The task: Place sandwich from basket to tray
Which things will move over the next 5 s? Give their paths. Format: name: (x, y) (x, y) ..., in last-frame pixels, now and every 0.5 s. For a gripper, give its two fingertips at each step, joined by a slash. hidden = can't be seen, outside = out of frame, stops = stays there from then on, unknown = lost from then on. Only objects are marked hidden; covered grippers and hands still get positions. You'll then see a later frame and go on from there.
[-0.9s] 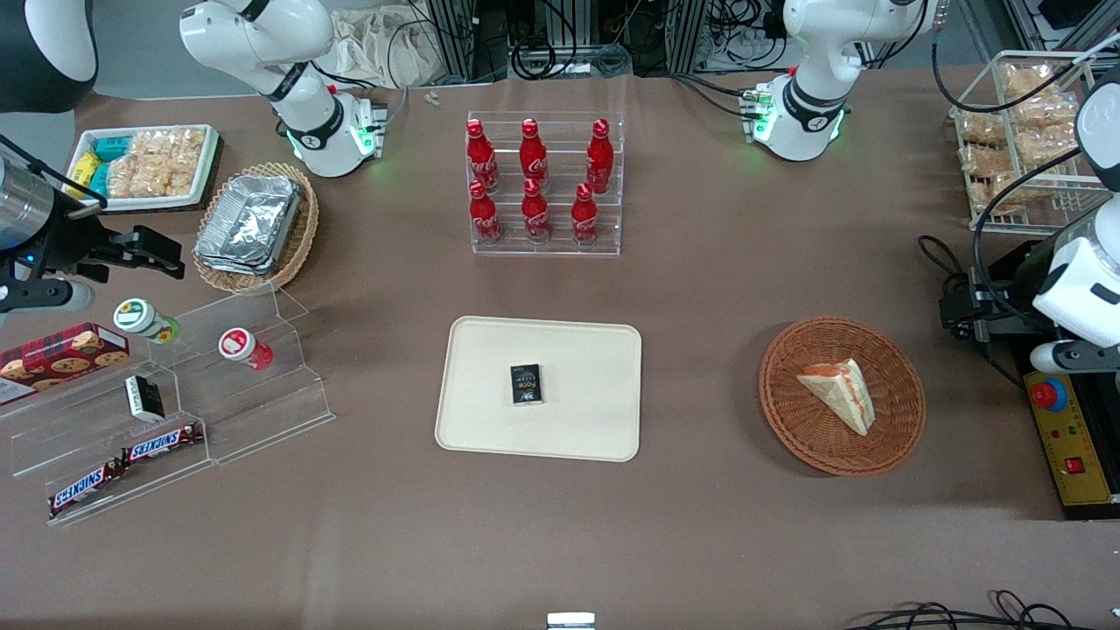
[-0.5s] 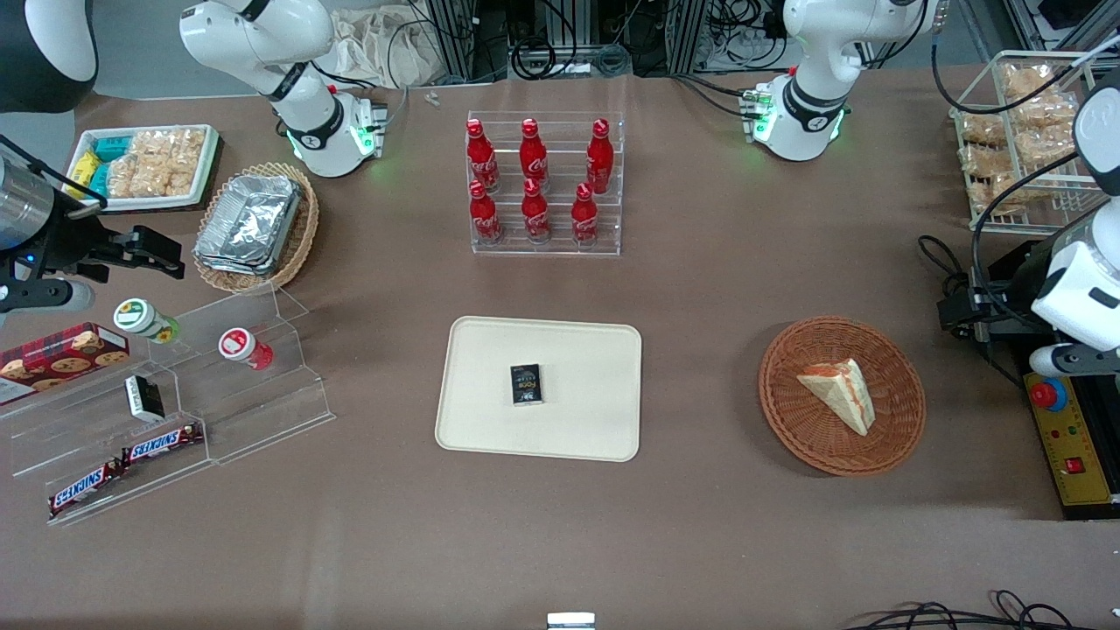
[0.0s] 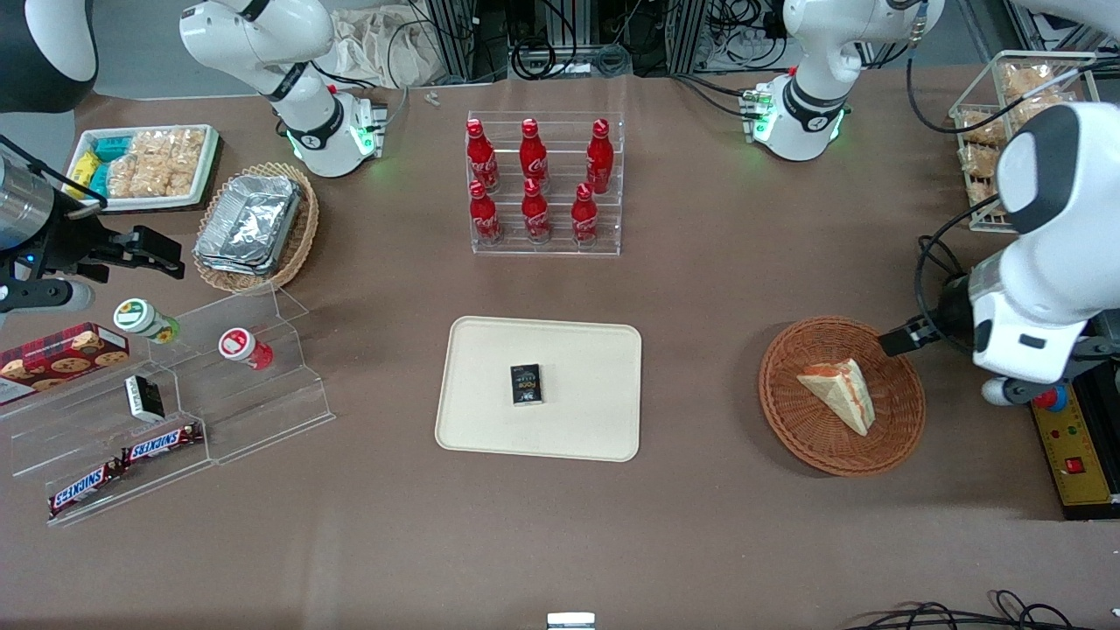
gripper: (892, 355)/(947, 326) (868, 391)/(909, 357) (865, 399)/(898, 365) (849, 403)/(877, 368) (836, 403)/(862, 370) (840, 397)/(852, 384) (887, 356)/(898, 350) (741, 349)/(754, 347) (631, 389)/(642, 389) (617, 395)/(628, 395) (599, 401)/(628, 402)

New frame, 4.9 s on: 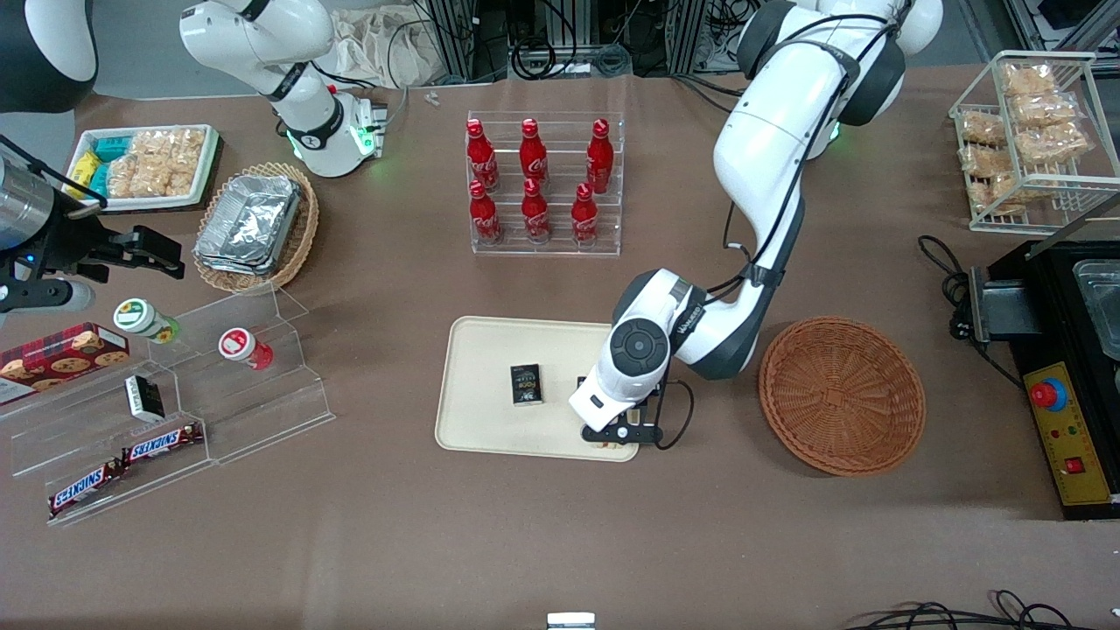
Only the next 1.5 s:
gripper: (602, 401)/(627, 401) (605, 391)/(661, 391) (744, 308)/(810, 302) (929, 267)/(999, 261)

